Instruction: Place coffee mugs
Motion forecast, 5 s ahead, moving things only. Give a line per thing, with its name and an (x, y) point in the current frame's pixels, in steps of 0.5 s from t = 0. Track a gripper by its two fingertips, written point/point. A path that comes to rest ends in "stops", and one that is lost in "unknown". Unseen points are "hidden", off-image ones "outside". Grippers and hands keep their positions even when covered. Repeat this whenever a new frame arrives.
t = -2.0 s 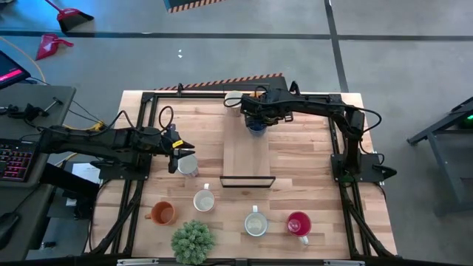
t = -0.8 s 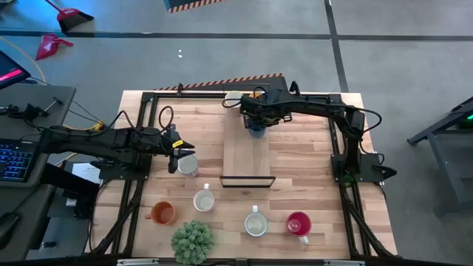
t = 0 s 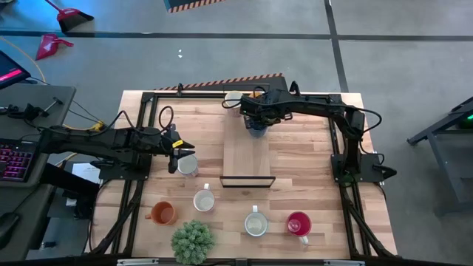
white patterned mug: (188, 165) (188, 165) (188, 165) (188, 165) (188, 165) (188, 165) (188, 165) (188, 165) (188, 165) (188, 163) (192, 151)
robot's left gripper: (195, 148)/(195, 152) (195, 148)/(195, 152) (195, 148)/(196, 151) (199, 141)/(199, 145) (198, 138)/(199, 142) (191, 145)/(193, 151) (184, 152)/(187, 158) (178, 153)/(181, 159) (179, 154)/(182, 160) (183, 157)/(184, 159) (189, 147)/(189, 147)
robot's right gripper: (264, 122)/(269, 121) (259, 116)/(266, 114) (265, 136)/(271, 130) (288, 151)/(293, 145) (292, 145)/(297, 140) (294, 143)/(299, 138) (297, 147)/(301, 141) (301, 147)/(305, 141) (301, 147)/(305, 141) stops

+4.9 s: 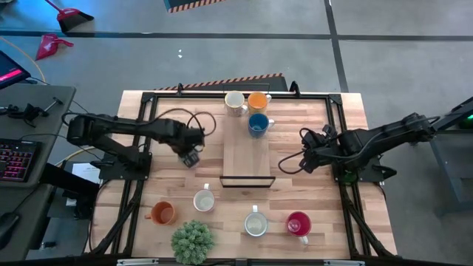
white patterned mug: (189, 154) (209, 129) (225, 124) (231, 125) (234, 127) stops
robot's left gripper: (187, 150)/(187, 150) (207, 126)/(207, 126) (222, 119)/(222, 120) (225, 122)/(225, 122) (228, 122)/(229, 123) (228, 123)/(228, 123) (228, 124)/(228, 124) (227, 125)/(227, 125) (227, 125)/(227, 125) (228, 125)/(229, 126) (229, 124)/(232, 126)

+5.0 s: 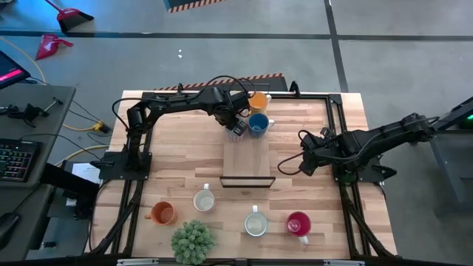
robot's left gripper: (229, 124)/(232, 126) (230, 118)/(235, 122) (218, 120)/(223, 125) (199, 129)/(203, 135) (210, 144)/(214, 150) (234, 143)/(236, 147) (237, 138)/(239, 141) (236, 135)/(238, 138) (236, 139)/(238, 142) (208, 145)/(210, 148) (175, 142)/(177, 146)

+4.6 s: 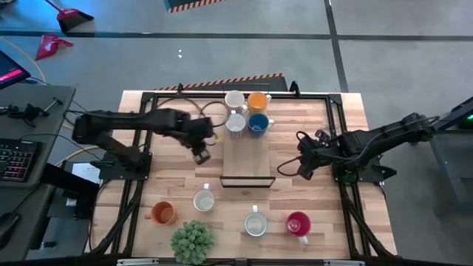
red mug with white handle: (299, 225) (299, 225) (299, 225) (299, 225) (299, 225) (299, 225) (299, 225) (299, 225) (299, 225) (301, 218) (305, 211)
robot's left gripper: (201, 145)/(202, 148) (172, 143)/(173, 147) (178, 160)/(179, 164) (197, 158)/(198, 163) (201, 152)/(203, 156) stops
robot's right gripper: (298, 157)/(301, 151) (310, 156)/(312, 151) (312, 158)/(313, 153) (307, 162)/(308, 157) (302, 177)/(303, 173) (301, 200)/(302, 194) (299, 211)/(299, 204) (299, 214)/(299, 207) (298, 218)/(299, 211) (295, 216)/(295, 211) (302, 203)/(302, 203)

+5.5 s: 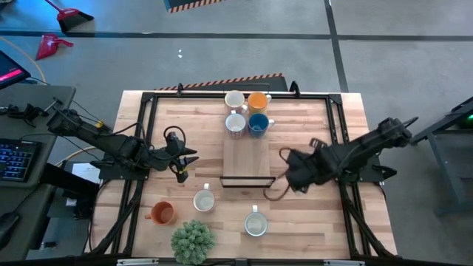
red mug with white handle: (301, 177) (284, 151) (262, 154) (261, 152) (259, 149) stops
robot's right gripper: (302, 163)/(302, 163) (287, 140)/(287, 140) (270, 150)/(270, 150) (269, 150)/(269, 150) (272, 147)/(272, 147) (269, 147)/(269, 147) stops

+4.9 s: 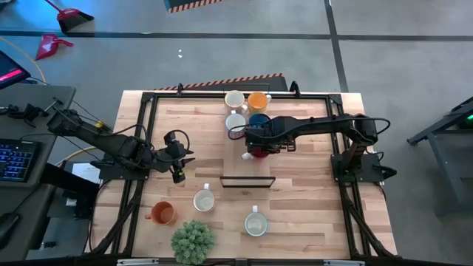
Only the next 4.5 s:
robot's left gripper: (194, 153)/(195, 158) (194, 153)/(195, 158) (194, 153)/(195, 158) (194, 153)/(195, 158) (194, 153)/(195, 158) (194, 154)/(195, 159) (197, 165)/(197, 170) (201, 165)/(202, 170) (205, 158)/(206, 164) (205, 157)/(207, 163)
robot's right gripper: (268, 150)/(268, 150) (266, 151)/(266, 151) (267, 150)/(268, 150) (262, 147)/(267, 147) (264, 142)/(269, 142) (255, 131)/(260, 129) (274, 137)/(278, 132) (285, 151)/(289, 146) (297, 156)/(299, 151) (306, 162)/(306, 157)

